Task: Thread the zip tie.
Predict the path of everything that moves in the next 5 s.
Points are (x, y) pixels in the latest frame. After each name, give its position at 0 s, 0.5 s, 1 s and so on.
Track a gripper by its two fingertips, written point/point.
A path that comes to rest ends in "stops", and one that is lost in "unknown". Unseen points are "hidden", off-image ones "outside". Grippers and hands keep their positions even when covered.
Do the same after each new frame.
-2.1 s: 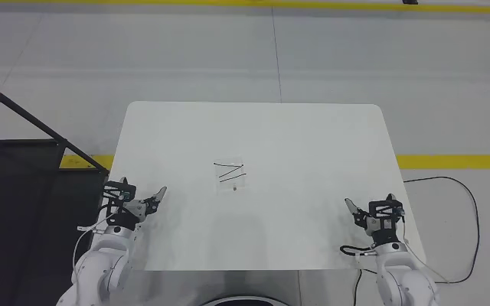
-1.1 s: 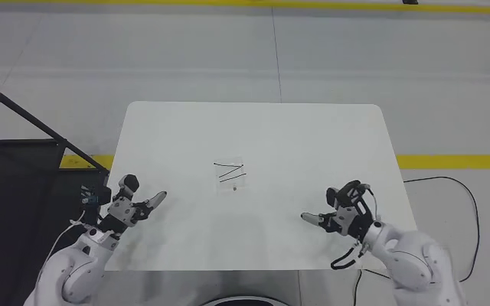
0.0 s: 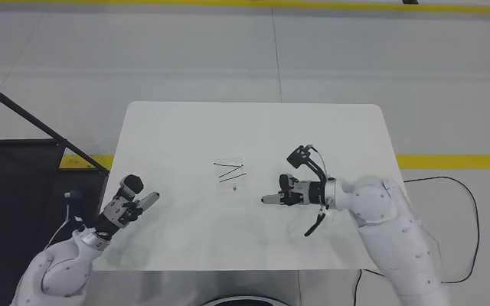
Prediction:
black zip tie: (231, 171) (231, 171) (231, 171) (231, 171) (231, 171) (231, 171) (231, 171) (231, 178) (232, 194) (233, 210) (231, 216)
robot's left gripper: (135, 177)/(158, 197) (133, 176)/(155, 194) (137, 176)/(155, 191) (136, 176)/(155, 191) (136, 176)/(155, 191) (136, 176)/(155, 191) (136, 176)/(155, 191) (136, 176)/(155, 191) (136, 176)/(155, 191) (145, 183)/(157, 212) (156, 189)/(165, 225)
robot's right gripper: (263, 201)/(282, 181) (258, 196)/(278, 179) (241, 172)/(274, 168) (236, 166)/(264, 162) (238, 164)/(253, 162) (237, 165)/(247, 163) (237, 165)/(245, 164) (239, 164)/(241, 163) (241, 161)/(241, 161) (243, 197)/(244, 197) (239, 206)/(239, 205)

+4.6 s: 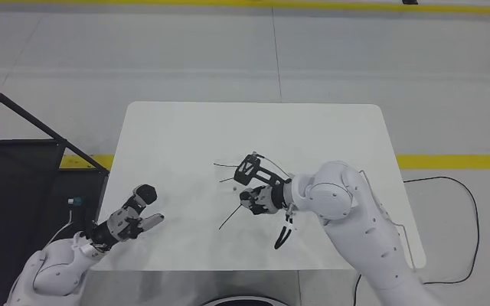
black zip tie: (233, 213) (230, 216) (227, 220) (225, 221) (222, 217) (219, 214) (218, 213) (218, 215) (217, 216) (216, 213) (213, 203)
robot's left gripper: (151, 186)/(161, 220) (156, 189)/(165, 225) (182, 195)/(183, 241) (192, 202)/(193, 251) (199, 194)/(207, 239) (212, 198)/(219, 224) (219, 204)/(222, 217) (220, 206)/(223, 218) (222, 209)/(224, 216) (222, 210)/(222, 210) (215, 192)/(215, 192)
robot's right gripper: (241, 203)/(241, 202) (239, 206)/(239, 205) (234, 208)/(234, 208) (230, 211)/(230, 210) (224, 207)/(224, 206) (220, 210)/(220, 209) (219, 210)/(219, 210) (219, 209)/(219, 209) (219, 209)/(219, 209) (219, 209)/(219, 208) (219, 220)/(240, 176)

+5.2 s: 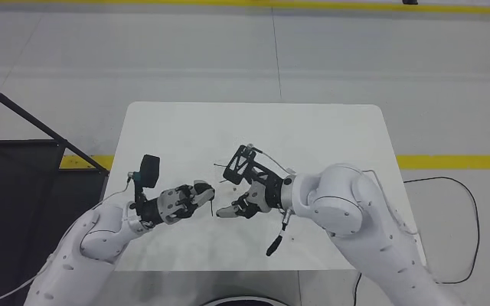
black zip tie: (211, 198) (209, 189) (210, 185) stops
robot's left gripper: (215, 188)/(215, 189) (209, 177)/(209, 178) (210, 172)/(210, 173) (210, 172)/(210, 172) (209, 171)/(209, 172) (208, 171)/(208, 171) (205, 164)/(209, 185) (209, 172)/(210, 182) stops
robot's right gripper: (218, 216)/(245, 171) (210, 216)/(236, 171) (207, 202)/(223, 175) (208, 197)/(220, 178) (211, 190)/(214, 186) (212, 189)/(213, 189) (214, 190)/(214, 190) (215, 195)/(215, 194) stops

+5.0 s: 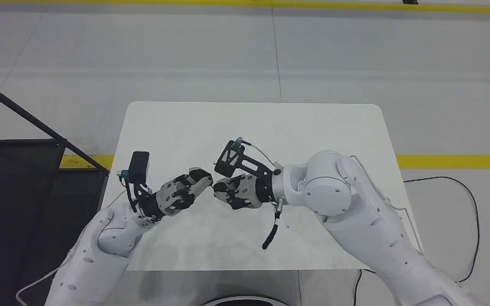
black zip tie: (211, 185) (211, 186) (211, 186) (211, 186) (211, 186) (211, 187) (209, 185) (208, 180) (206, 174) (199, 171) (192, 167)
robot's left gripper: (210, 170)/(211, 181) (210, 170)/(212, 182) (212, 172)/(212, 179) (212, 172)/(213, 180) (212, 173)/(213, 179) (212, 175)/(212, 176) (211, 174)/(211, 175) (209, 174)/(210, 175) (204, 162)/(204, 162) (190, 157)/(190, 157) (189, 154)/(189, 154)
robot's right gripper: (214, 195)/(215, 194) (214, 196)/(214, 195) (213, 196)/(214, 195) (213, 195)/(213, 195) (213, 195)/(214, 194) (214, 195)/(214, 194) (211, 200)/(219, 185) (228, 203)/(258, 169) (229, 202)/(259, 171) (229, 195)/(259, 172) (232, 187)/(266, 173)

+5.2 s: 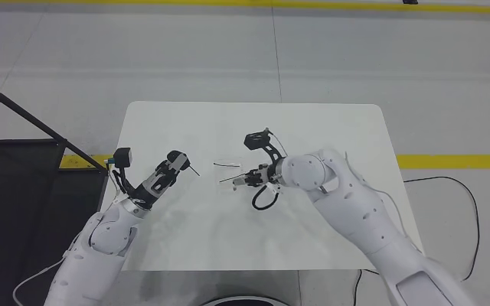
robot's right gripper: (233, 182)/(263, 172) (240, 175)/(254, 172) (240, 173)/(250, 172) (243, 171)/(243, 171) (244, 171)/(244, 171) (248, 174)/(249, 174) (240, 174)/(251, 172) (239, 172)/(249, 171) (237, 173)/(245, 172) stops

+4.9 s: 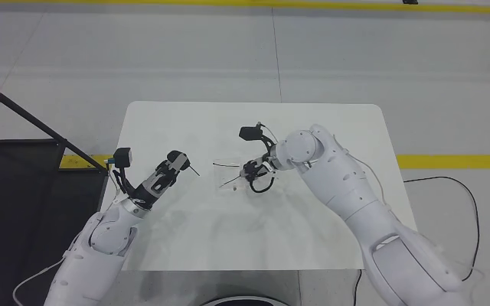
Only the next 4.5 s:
black zip tie: (189, 166) (189, 166) (189, 166) (194, 165) (200, 165) (205, 165) (212, 166) (219, 166) stops
black zip tie: (233, 180) (232, 180) (236, 173) (239, 179) (237, 186) (237, 180) (237, 171) (238, 161) (235, 158) (231, 160)
robot's left gripper: (185, 153)/(185, 153) (185, 153)/(185, 153) (185, 153)/(185, 153) (193, 154)/(194, 154) (196, 154)/(196, 154) (204, 154)/(204, 154) (218, 156)/(219, 156) stops
robot's right gripper: (238, 175)/(244, 174) (241, 174)/(242, 173) (241, 169)/(241, 169) (247, 178)/(248, 177) (250, 187)/(250, 186) (250, 180)/(250, 180) (256, 175)/(256, 175) (254, 164)/(254, 164) (249, 164)/(250, 164) (246, 164)/(246, 164)

